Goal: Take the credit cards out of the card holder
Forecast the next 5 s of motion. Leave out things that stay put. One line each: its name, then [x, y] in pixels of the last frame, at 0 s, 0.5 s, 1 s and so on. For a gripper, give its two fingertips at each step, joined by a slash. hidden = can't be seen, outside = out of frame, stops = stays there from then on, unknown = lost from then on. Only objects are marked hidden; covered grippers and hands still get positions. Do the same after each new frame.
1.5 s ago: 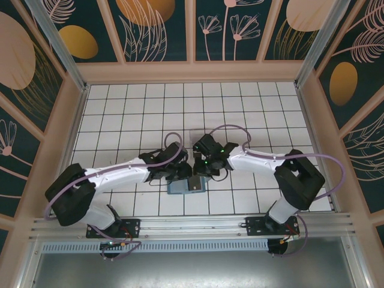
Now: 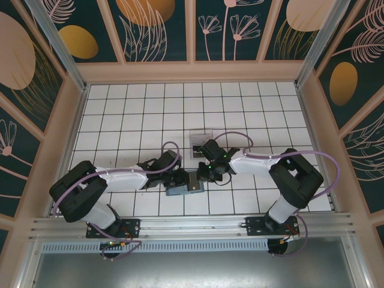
black credit card: [193, 181] [192, 181] [190, 181] [189, 181] [188, 181] [187, 181] [188, 181] [182, 178] [179, 170] [186, 162] [194, 155]
robot's left gripper: [188, 183]/[192, 182] [188, 183]/[190, 182] [187, 182]/[187, 182] [184, 182]/[185, 182] [183, 184]/[187, 183] [184, 185]/[188, 183] [186, 184]/[188, 183] [183, 180]/[184, 180] [180, 173]/[181, 173] [189, 152]/[189, 152] [201, 145]/[201, 146]
robot's right gripper: [198, 176]/[200, 176] [199, 176]/[199, 176] [198, 176]/[199, 176] [198, 176]/[199, 176] [197, 176]/[199, 176] [197, 176]/[199, 176] [197, 176]/[199, 176] [196, 176]/[200, 176] [197, 175]/[203, 176] [206, 165]/[212, 166] [223, 156]/[230, 158]

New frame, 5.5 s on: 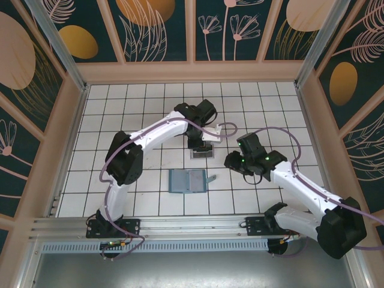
robot's left gripper: [204, 146]/[204, 146] [207, 145]/[207, 145] [207, 147]/[208, 150] [209, 136]/[210, 142] [207, 121]/[211, 127] [197, 129]/[203, 132] [193, 144]/[198, 145] [199, 171]/[205, 172] [198, 178]/[205, 179] [196, 182]/[205, 182] [199, 182]/[203, 182]
robot's right gripper: [227, 159]/[234, 162] [228, 160]/[235, 162] [228, 161]/[235, 163] [228, 160]/[235, 163] [223, 160]/[230, 162] [213, 165]/[220, 166] [206, 167]/[214, 168] [207, 170]/[214, 170] [216, 166]/[223, 168] [221, 165]/[228, 167] [220, 165]/[227, 167]

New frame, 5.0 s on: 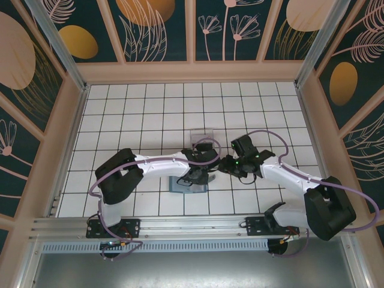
robot's left gripper: [198, 182]/[203, 182] [196, 180]/[198, 180] [194, 182]/[196, 182] [195, 182]/[197, 182] [189, 177]/[194, 176] [172, 160]/[181, 159] [165, 161]/[174, 159] [166, 164]/[176, 161] [179, 169]/[187, 167] [196, 176]/[202, 174] [196, 182]/[201, 181]
robot's right gripper: [220, 165]/[227, 167] [216, 163]/[223, 164] [205, 166]/[209, 167] [199, 172]/[200, 172] [195, 175]/[197, 175] [186, 172]/[188, 173] [180, 179]/[182, 179] [179, 178]/[181, 178] [190, 168]/[192, 168] [203, 173]/[207, 174] [204, 177]/[208, 178]

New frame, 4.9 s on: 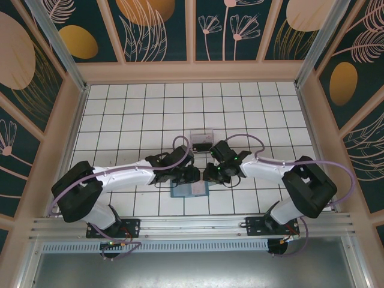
robot's left gripper: [197, 180]/[202, 179] [194, 185]/[198, 184] [192, 187]/[195, 186] [191, 187]/[194, 186] [189, 186]/[191, 186] [189, 181]/[193, 180] [190, 182]/[194, 181] [188, 185]/[192, 184] stops

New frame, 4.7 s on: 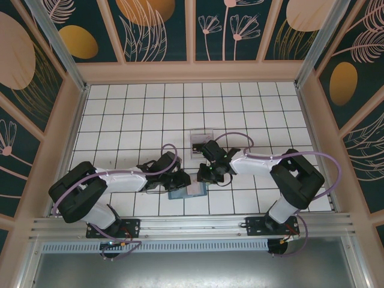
pale pink credit card: [193, 184] [189, 184] [186, 184] [183, 184] [187, 169] [191, 153] [196, 143] [200, 135] [202, 138] stops
robot's left gripper: [190, 186]/[193, 185] [189, 185]/[191, 184] [185, 184]/[186, 184] [182, 184]/[182, 183] [183, 173]/[184, 173] [195, 154]/[196, 155] [203, 144]/[204, 145] [207, 134]/[207, 134] [209, 137]/[209, 138] [209, 140]/[209, 141] [208, 132]/[209, 137]
robot's right gripper: [199, 178]/[202, 178] [199, 178]/[202, 178] [198, 178]/[202, 178] [199, 178]/[202, 178] [199, 177]/[203, 177] [206, 162]/[213, 163] [220, 157]/[226, 158] [224, 157]/[230, 159] stops

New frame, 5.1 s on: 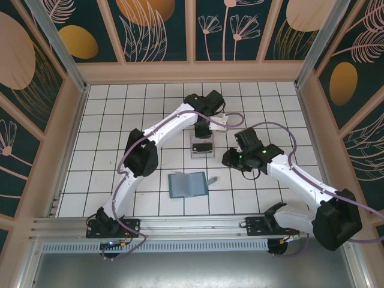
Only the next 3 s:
robot's left gripper: [208, 131]/[209, 136] [205, 121]/[207, 128] [151, 113]/[170, 123] [104, 133]/[125, 129] [96, 132]/[117, 125] [103, 131]/[124, 127] [104, 130]/[125, 126]
robot's right gripper: [225, 158]/[231, 159] [220, 161]/[227, 163] [234, 149]/[254, 153] [265, 135]/[285, 142] [268, 127]/[289, 133] [264, 127]/[284, 131] [263, 127]/[284, 131]

